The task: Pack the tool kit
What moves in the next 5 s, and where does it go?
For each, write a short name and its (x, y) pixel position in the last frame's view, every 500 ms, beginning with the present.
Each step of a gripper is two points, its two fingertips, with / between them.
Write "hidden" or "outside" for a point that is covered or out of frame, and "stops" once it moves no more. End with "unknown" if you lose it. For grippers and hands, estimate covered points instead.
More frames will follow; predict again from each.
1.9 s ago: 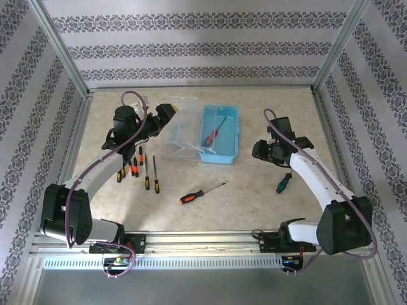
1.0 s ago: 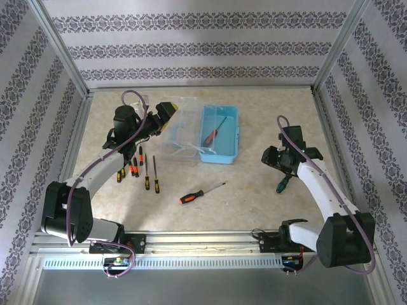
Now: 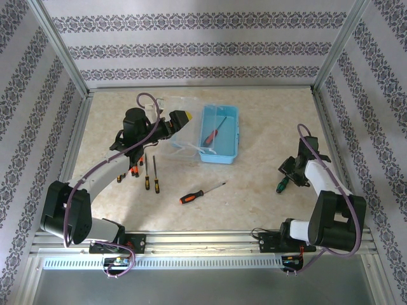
green-handled screwdriver: (286, 180) (275, 166) (263, 153) (246, 141) (228, 134) (224, 139) stops
robot's left gripper: (182, 124)/(191, 117) (182, 125)/(191, 117) (182, 125)/(191, 117) (171, 125)/(182, 116) (169, 125)/(179, 115) (169, 125)/(179, 115) (168, 125)/(179, 115) (168, 124)/(180, 115) (167, 123)/(179, 114) stops
robot's right gripper: (283, 171)/(293, 178) (280, 175)/(284, 179) (269, 158)/(272, 160) (232, 135)/(235, 135) (225, 131)/(228, 131) (222, 137)/(225, 138) (220, 134)/(226, 136) (225, 122)/(231, 125) (222, 162)/(234, 164) (220, 182)/(234, 185) (196, 189)/(210, 192)

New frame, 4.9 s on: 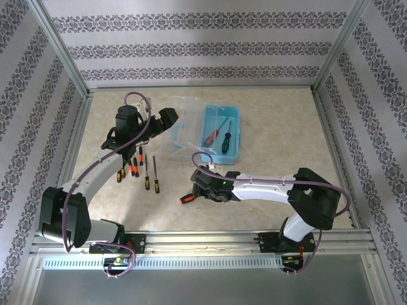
large black and orange screwdriver: (201, 194) (200, 194) (205, 193) (219, 192) (223, 193) (225, 193) (233, 191) (242, 189) (246, 189) (251, 177) (238, 145)
robot's right gripper: (198, 188)/(213, 191) (192, 189)/(205, 192) (203, 188)/(210, 190) (219, 186)/(226, 187) (223, 186)/(234, 189) (216, 193)/(227, 195) (225, 191)/(231, 193) (242, 186)/(249, 190) (245, 188)/(249, 190) (250, 181)/(254, 182) (235, 141)/(238, 142)

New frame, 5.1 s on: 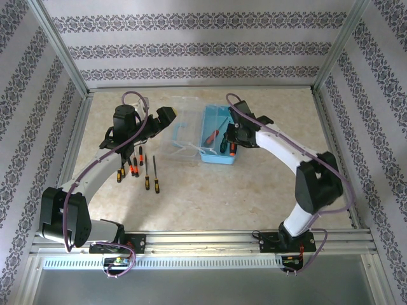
large black and orange screwdriver: (235, 138) (229, 135) (224, 133) (222, 135) stops
robot's left gripper: (164, 122)/(175, 113) (163, 121)/(175, 111) (162, 120)/(174, 111) (162, 120)/(173, 111) (154, 120)/(167, 110) (125, 124)/(141, 115) (124, 162)/(133, 157) (142, 177)/(147, 175) (144, 182)/(150, 180) (146, 183)/(149, 182) (145, 174)/(148, 173)
robot's right gripper: (232, 137)/(236, 138) (221, 134)/(224, 135) (220, 134)/(224, 136) (219, 132)/(225, 135) (223, 121)/(229, 124) (212, 137)/(218, 138) (210, 140)/(215, 140) (215, 144)/(219, 144) (216, 141)/(220, 142) stops

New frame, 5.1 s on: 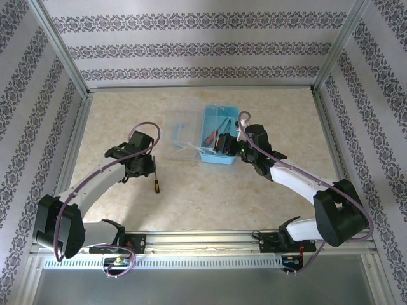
pointed file with yellow-black handle: hidden (167, 144) (187, 147) (203, 150) (205, 148) (211, 135) (205, 120) (199, 124) (198, 125) stops
robot's left gripper: (145, 169)/(148, 168) (151, 158)/(153, 158) (189, 162)/(191, 163) (199, 165)/(202, 166) (197, 163)/(207, 165) (153, 170)/(173, 169) (146, 180)/(165, 177) (145, 181)/(165, 178) (144, 182)/(166, 179) (143, 185)/(165, 182) (138, 177)/(162, 173)
robot's right gripper: (217, 141)/(222, 141) (216, 140)/(221, 141) (200, 143)/(204, 144) (203, 141)/(205, 142) (207, 141)/(207, 141) (214, 118)/(214, 118) (206, 111)/(206, 112) (200, 114)/(201, 115) (199, 114)/(201, 115) (209, 103)/(223, 109) (229, 124)/(239, 134)

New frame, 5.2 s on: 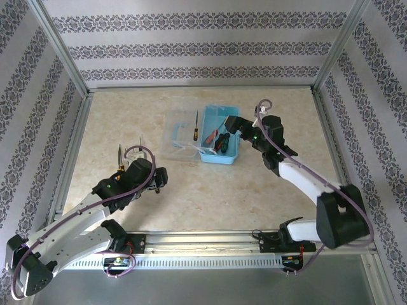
flat file with yellow-black handle: (156, 175) (156, 175) (156, 175) (155, 172) (154, 169) (152, 159) (164, 147) (193, 148) (206, 151) (214, 152) (214, 152)
robot's left gripper: (138, 176)/(162, 173) (141, 175)/(161, 171) (150, 177)/(163, 176) (152, 183)/(162, 182) (154, 186)/(157, 186) (149, 177)/(151, 177) (160, 164)/(162, 164) (194, 165)/(196, 165) (207, 164)/(209, 165) (210, 166)/(212, 167) (205, 165)/(217, 167)
robot's right gripper: (228, 119)/(244, 124) (232, 132)/(243, 135) (228, 144)/(237, 145) (228, 143)/(237, 144) (227, 143)/(236, 145) (224, 145)/(233, 146) (224, 145)/(233, 147) (216, 141)/(222, 143) (213, 139)/(216, 141) stops

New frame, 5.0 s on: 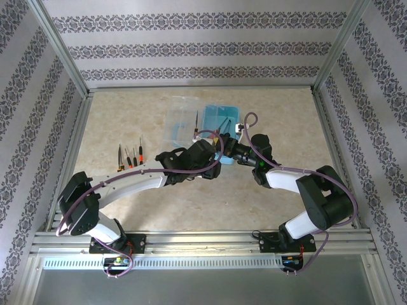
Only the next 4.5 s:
flat file with yellow-black handle: (214, 152) (215, 153) (215, 125) (209, 126) (202, 126) stops
robot's left gripper: (205, 165)/(217, 167) (161, 170)/(178, 170) (136, 179)/(154, 176) (138, 180)/(156, 178) (138, 180)/(157, 178) (139, 178)/(158, 176) (140, 177)/(159, 174) (145, 177)/(164, 174) (139, 176)/(157, 171) (137, 157)/(152, 152)
robot's right gripper: (213, 140)/(214, 141) (214, 142)/(215, 142) (215, 115)/(216, 115) (208, 114)/(209, 114) (201, 115)/(202, 116) (203, 115)/(205, 116) (213, 119)/(220, 122) (227, 150)/(236, 149) stops

